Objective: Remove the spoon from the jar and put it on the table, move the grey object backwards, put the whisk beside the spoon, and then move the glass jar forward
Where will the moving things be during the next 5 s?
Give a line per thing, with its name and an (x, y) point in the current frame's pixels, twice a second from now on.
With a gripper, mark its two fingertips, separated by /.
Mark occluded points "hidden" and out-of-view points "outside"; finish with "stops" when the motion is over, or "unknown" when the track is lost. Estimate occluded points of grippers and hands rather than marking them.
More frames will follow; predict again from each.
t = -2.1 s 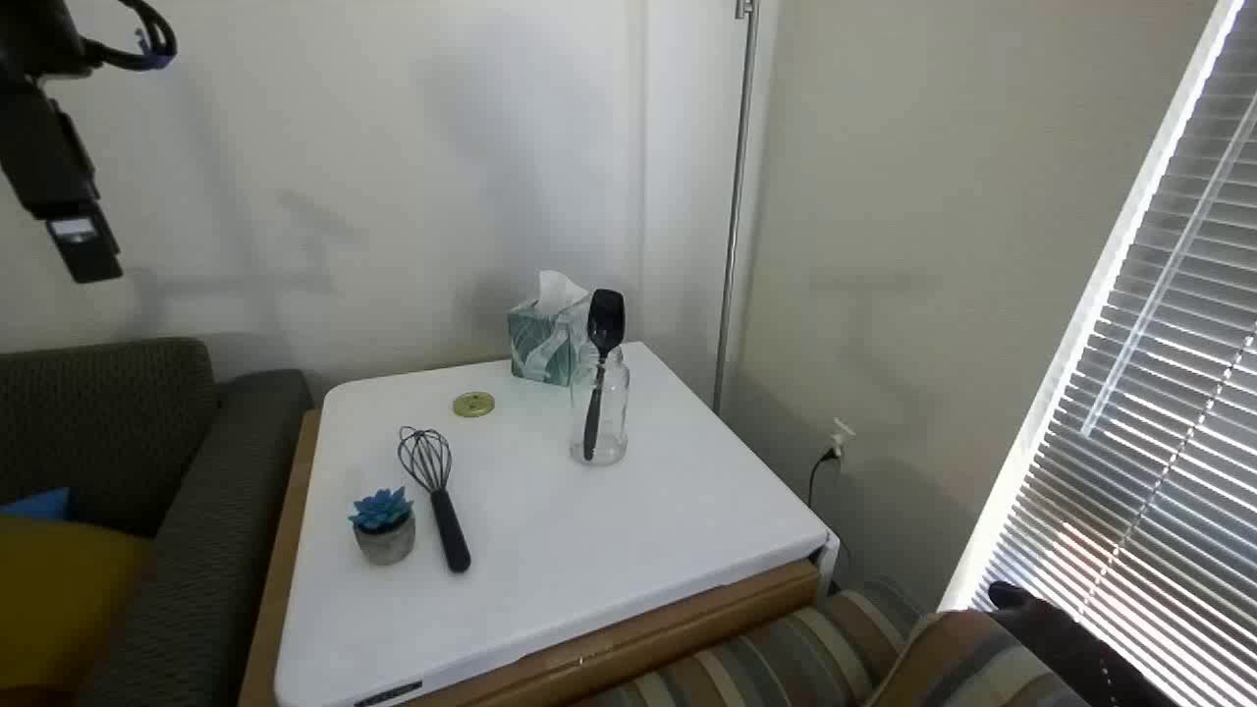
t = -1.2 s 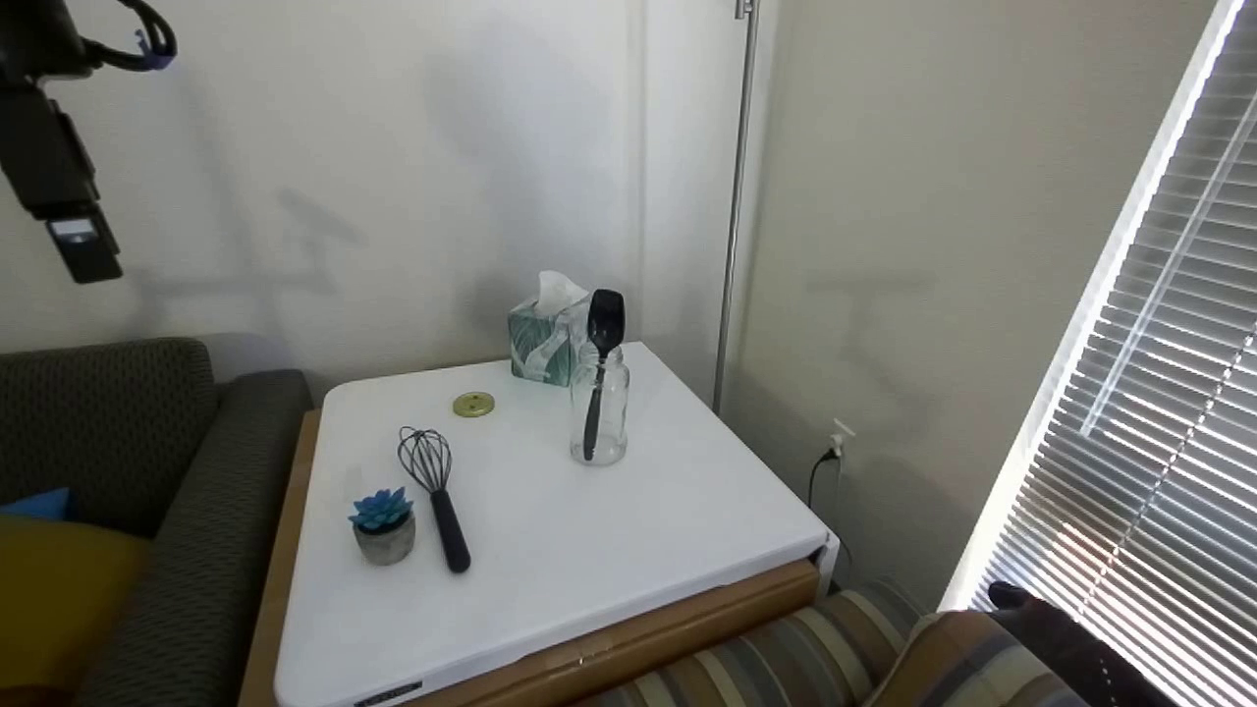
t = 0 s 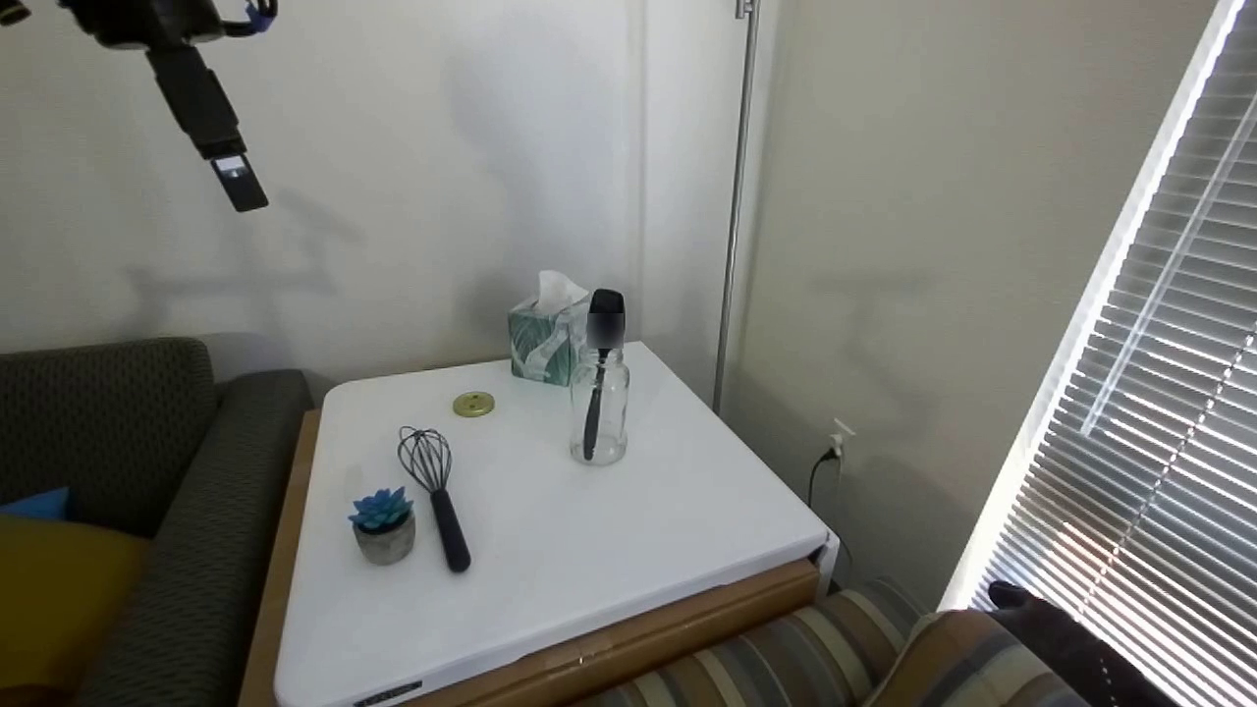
gripper: (253, 205)/(247, 194) (268, 213)/(259, 200) (345, 232)/(347, 216) (386, 241)/(386, 220) (400, 248)/(413, 228) (462, 273)/(489, 253) (448, 284)/(477, 263) (482, 316)/(513, 288) (527, 308)/(556, 278) (579, 292)/(605, 263) (600, 306)/(625, 275)

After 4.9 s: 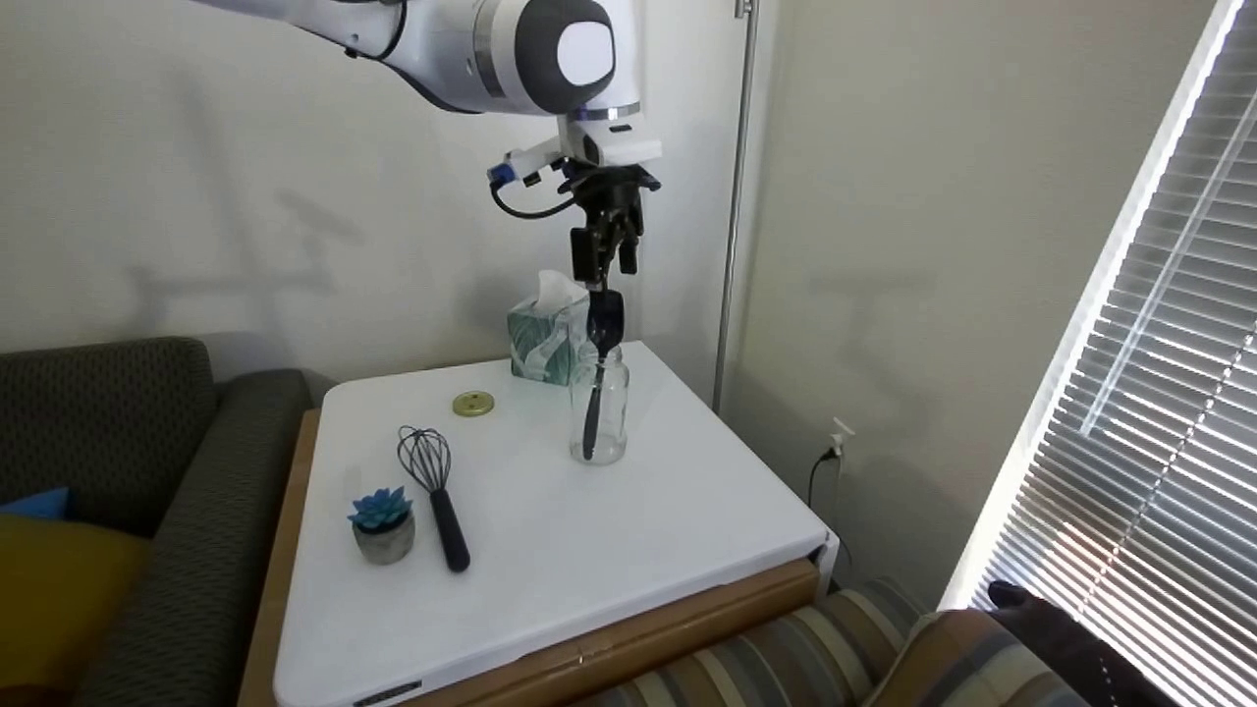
black spoon: (601, 363) (601, 364) (601, 365) (600, 364) (596, 357) (592, 351) (593, 318) (595, 279) (595, 233) (586, 188) (548, 213)
gripper: (600, 305)/(626, 275) (589, 306)/(613, 275) (584, 320)/(606, 292) (594, 318)/(605, 304) (598, 308)/(600, 305) (599, 298)/(600, 296) (598, 268)/(600, 266) (599, 225)/(601, 223) (595, 181)/(597, 179) (589, 121)/(590, 118) (559, 139)/(561, 138)

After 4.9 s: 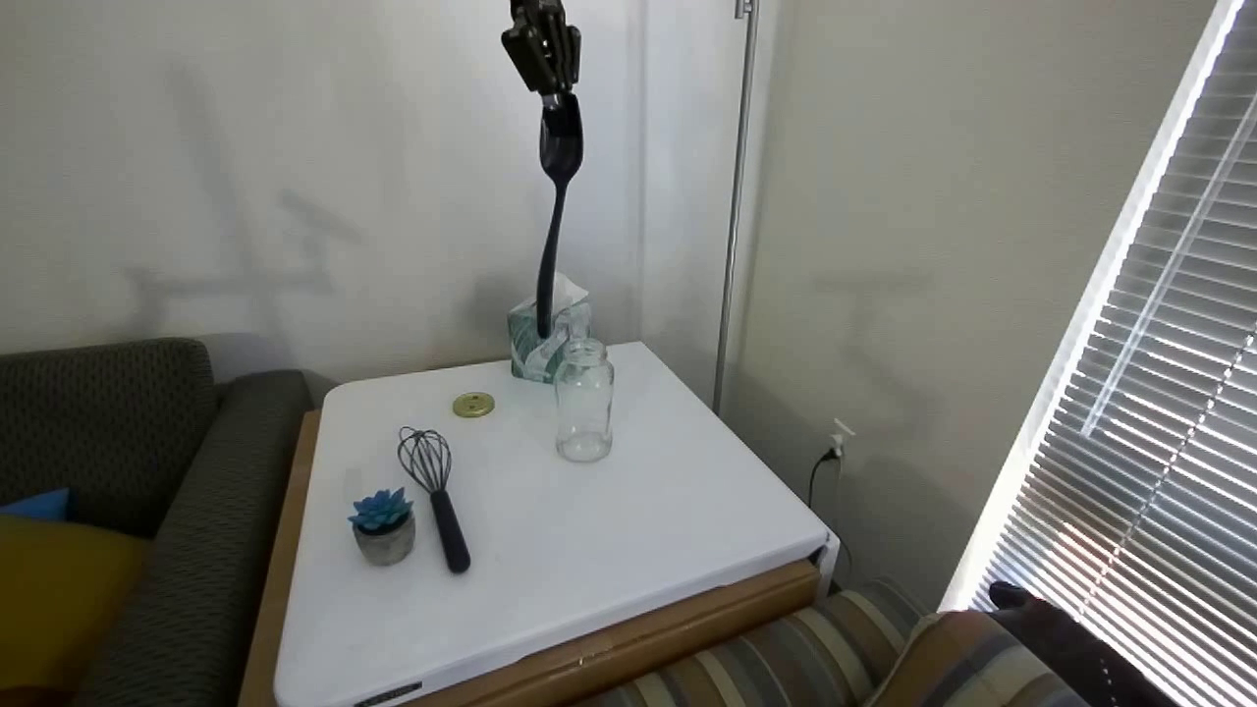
black spoon: (556, 200) (496, 299) (463, 375) (473, 418) (511, 431) (558, 436) (568, 426) (564, 468) (557, 514) (557, 566) (515, 580)
gripper: (562, 133)/(564, 132) (542, 217)/(545, 217) (514, 319)/(519, 320) (542, 369)/(547, 371) (569, 379)/(574, 380) (614, 379)/(619, 379) (616, 360)/(620, 360) (615, 410)/(620, 410) (611, 460)/(616, 460) (627, 512)/(631, 512) (593, 523)/(598, 523)

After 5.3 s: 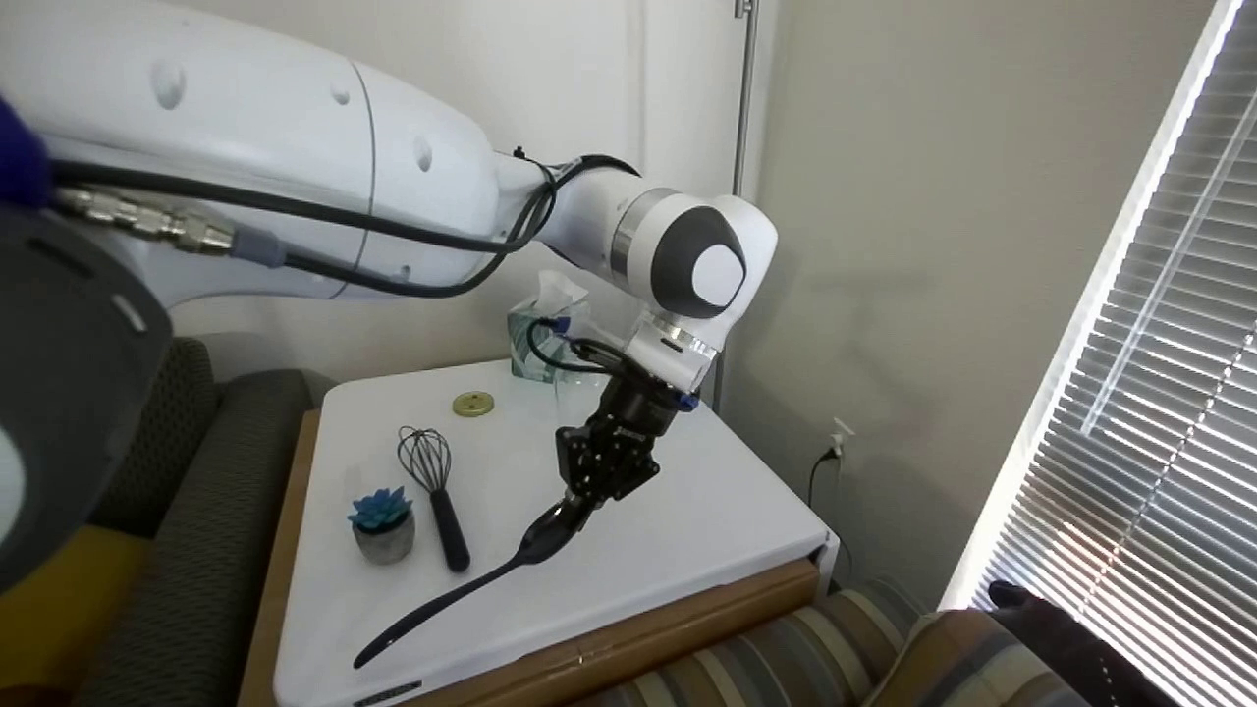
black spoon: (481, 577) (456, 609) (437, 632) (427, 643) (425, 640) (428, 617) (431, 599) stops
gripper: (565, 524)/(569, 525) (547, 558)/(552, 559) (534, 601)/(538, 602) (524, 619)/(528, 621) (515, 630)/(519, 633) (507, 621)/(511, 626) (507, 601)/(521, 621) (535, 511)/(573, 568) (562, 435)/(629, 482) (528, 406)/(607, 425) (511, 396)/(594, 407)

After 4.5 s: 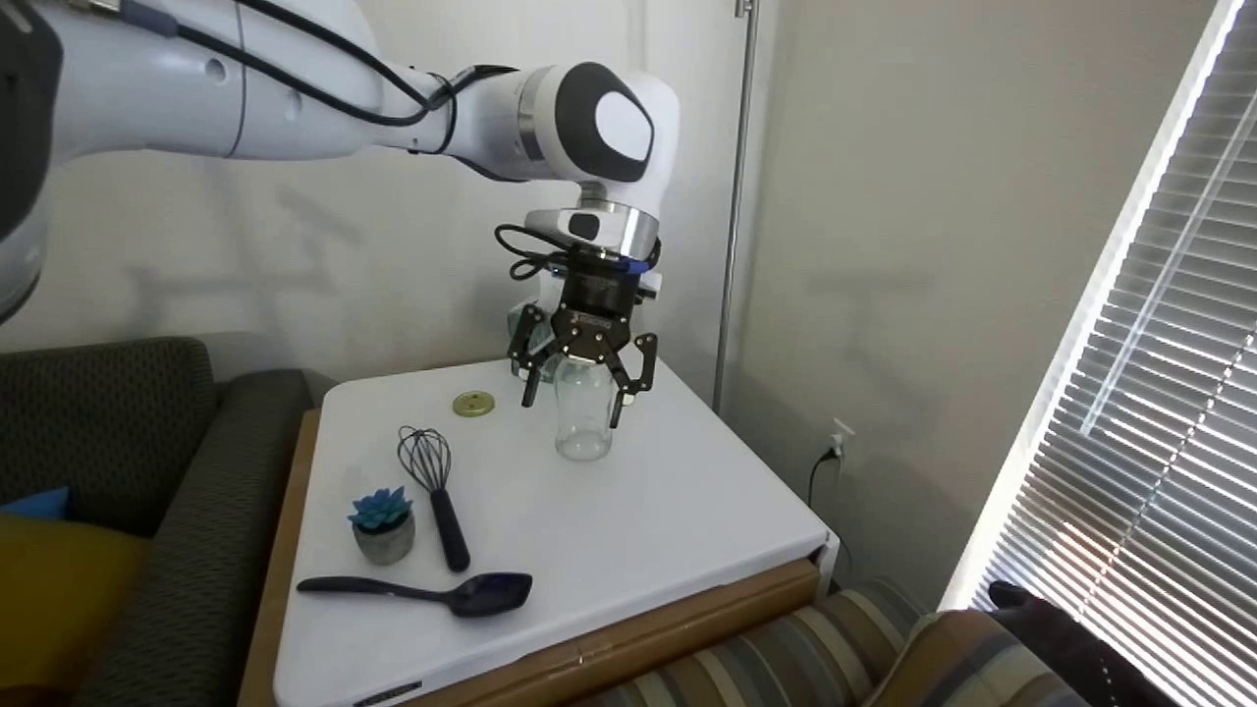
gripper: (529, 407)/(607, 427) (511, 395)/(593, 406) (529, 392)/(611, 407) (543, 337)/(624, 356) (517, 330)/(595, 355) (503, 328)/(561, 370) (454, 389)/(512, 419) (392, 412)/(450, 439) (383, 417)/(435, 444) (485, 424)/(537, 463) (485, 436)/(542, 475)

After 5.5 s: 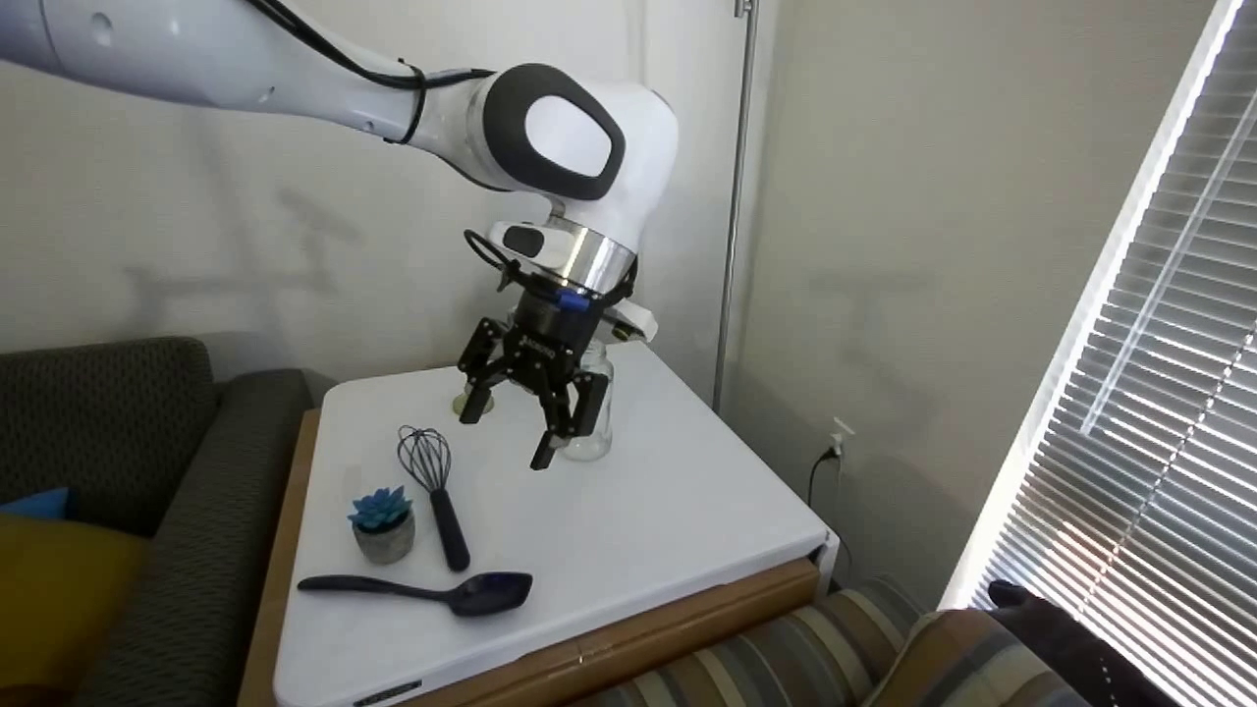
gripper: (469, 425)/(534, 466) (433, 431)/(504, 473) (350, 340)/(434, 406) (416, 392)/(492, 442) (406, 421)/(475, 466) (391, 416)/(457, 465) (418, 429)/(479, 469) (400, 451)/(461, 486) (359, 478)/(426, 511) (333, 502)/(400, 536) (354, 505)/(419, 535)

